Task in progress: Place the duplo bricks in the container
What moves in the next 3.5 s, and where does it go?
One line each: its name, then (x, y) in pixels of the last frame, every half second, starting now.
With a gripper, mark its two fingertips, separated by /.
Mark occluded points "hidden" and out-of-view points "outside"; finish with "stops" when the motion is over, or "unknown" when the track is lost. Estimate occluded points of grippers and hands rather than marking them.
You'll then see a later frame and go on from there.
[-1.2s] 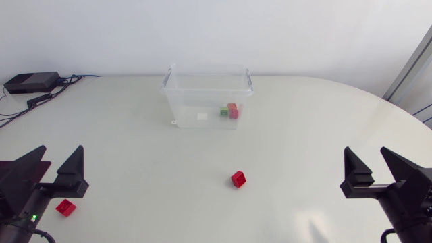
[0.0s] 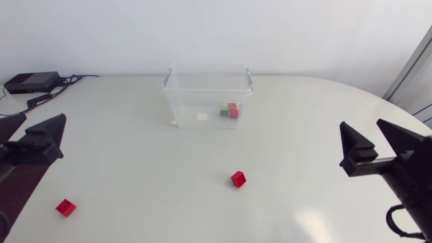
red duplo brick: (65, 208) (65, 208) (65, 208) (68, 208) (83, 199) (113, 153) (150, 135) (186, 117)
red duplo brick: (238, 179) (238, 179) (238, 179) (238, 179) (238, 179) hidden hidden (241, 80)
robot's left gripper: (30, 119)/(72, 121) (55, 135)/(86, 147) (55, 187)/(74, 202) (63, 208)/(74, 221) (83, 208)/(87, 213) (122, 141)/(127, 145) (167, 87)/(173, 89) (181, 73)/(194, 76)
robot's right gripper: (335, 126)/(373, 123) (294, 130)/(324, 128) (276, 159)/(300, 150) (259, 177)/(280, 164) (232, 182)/(251, 166) (231, 186)/(239, 179) (236, 138)/(244, 133) (235, 92)/(244, 89)

